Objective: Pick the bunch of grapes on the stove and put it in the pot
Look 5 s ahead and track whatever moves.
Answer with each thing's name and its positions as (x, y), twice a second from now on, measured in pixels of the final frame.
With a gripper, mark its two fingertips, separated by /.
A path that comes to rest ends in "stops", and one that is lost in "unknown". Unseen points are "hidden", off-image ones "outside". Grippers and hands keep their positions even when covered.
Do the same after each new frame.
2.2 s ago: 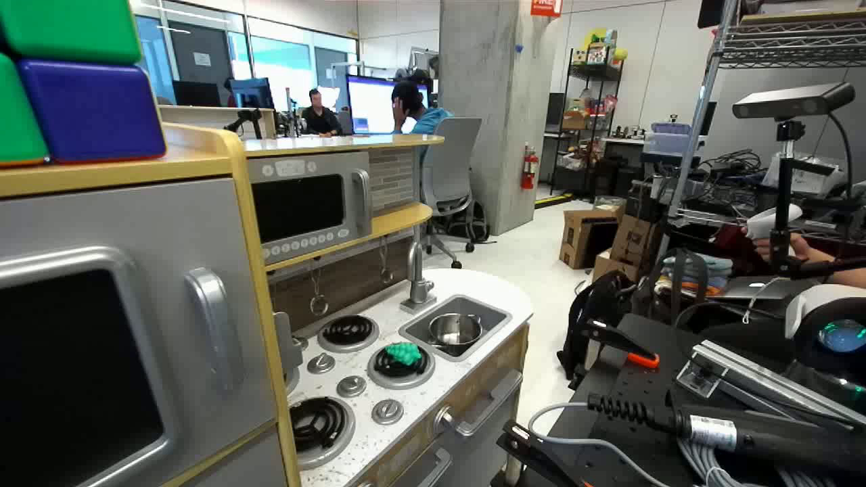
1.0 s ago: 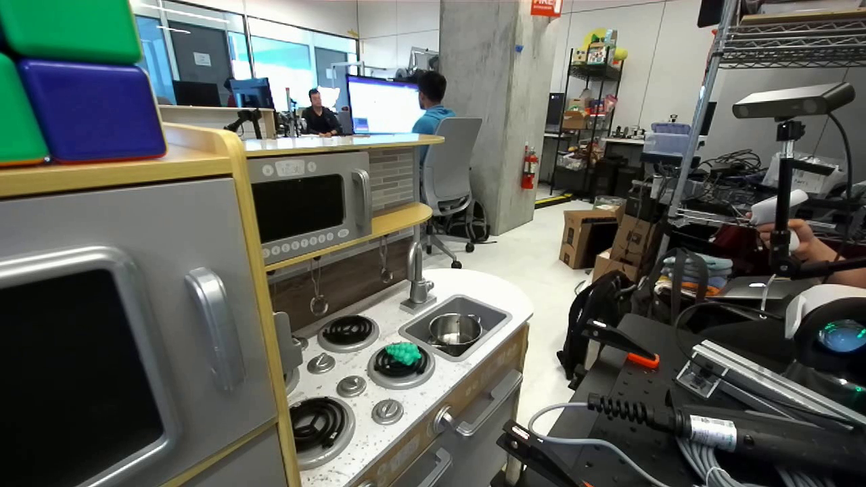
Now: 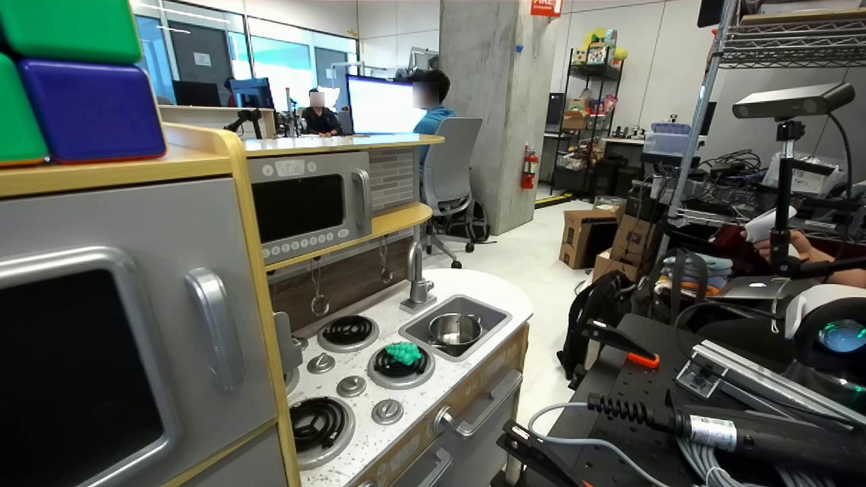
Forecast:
gripper: (710, 24)/outside (710, 24)/outside (710, 24)/outside (710, 24)/outside (678, 35)/(652, 4) (565, 98)/(531, 82) (546, 116)/(512, 103) (546, 115)/(512, 103) (547, 129)/(512, 118) (503, 167)/(466, 163) (466, 197)/(425, 198)

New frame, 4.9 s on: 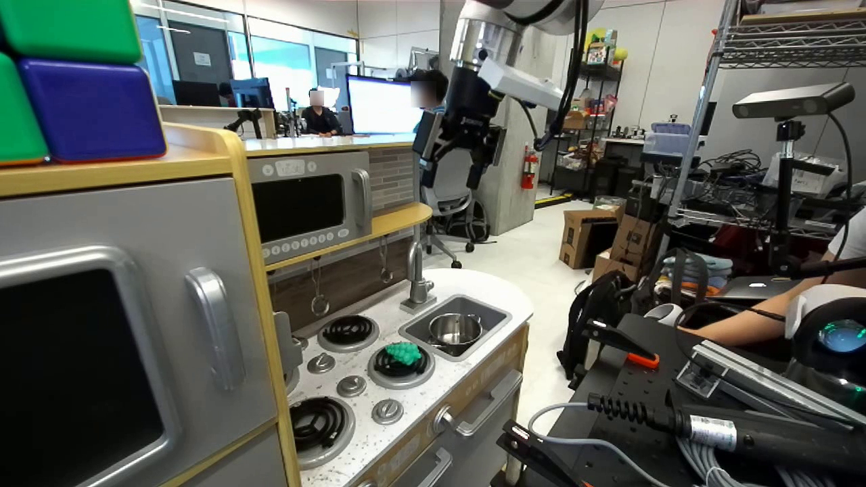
green toy grapes: (403, 353) (403, 353) (403, 353) (403, 353) (403, 353) (403, 353) (403, 353) (403, 353) (403, 353) (406, 344) (412, 336)
gripper: (470, 188)/(430, 187) (458, 218)/(418, 225) (447, 218)/(406, 226) (447, 241)/(407, 251) (428, 287)/(391, 306) (409, 312)/(372, 334) (422, 325)/(386, 348) (415, 322)/(380, 345) (424, 335)/(389, 360) (424, 337)/(407, 350) (419, 331)/(404, 343)

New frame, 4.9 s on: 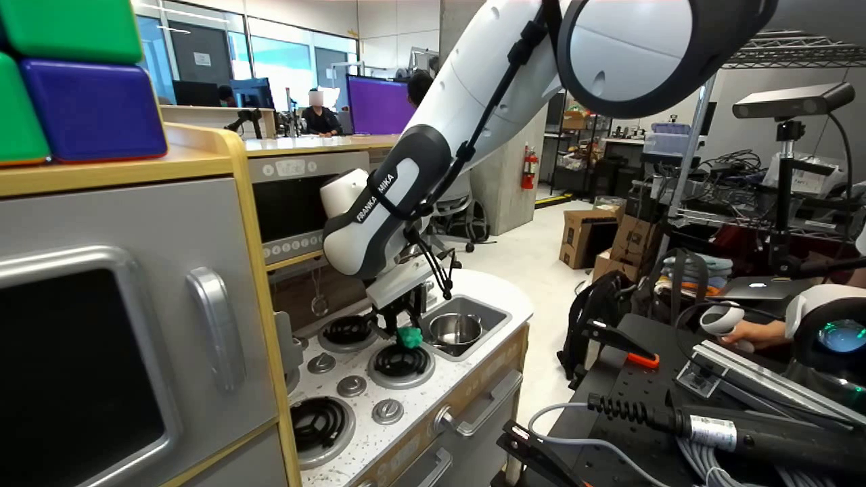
green toy grapes: (409, 335) (433, 339) (461, 333) (468, 326) (470, 310) (463, 304) (458, 312) (464, 319) (461, 312) (457, 327) (455, 340)
gripper: (418, 331)/(403, 343) (437, 333)/(421, 345) (476, 331)/(459, 339) (482, 327)/(464, 332) (480, 310)/(462, 313) (477, 300)/(459, 302) (470, 315)/(452, 316) (477, 322)/(460, 322) (474, 314)/(458, 314) (469, 311)/(442, 311) (451, 294)/(414, 293)

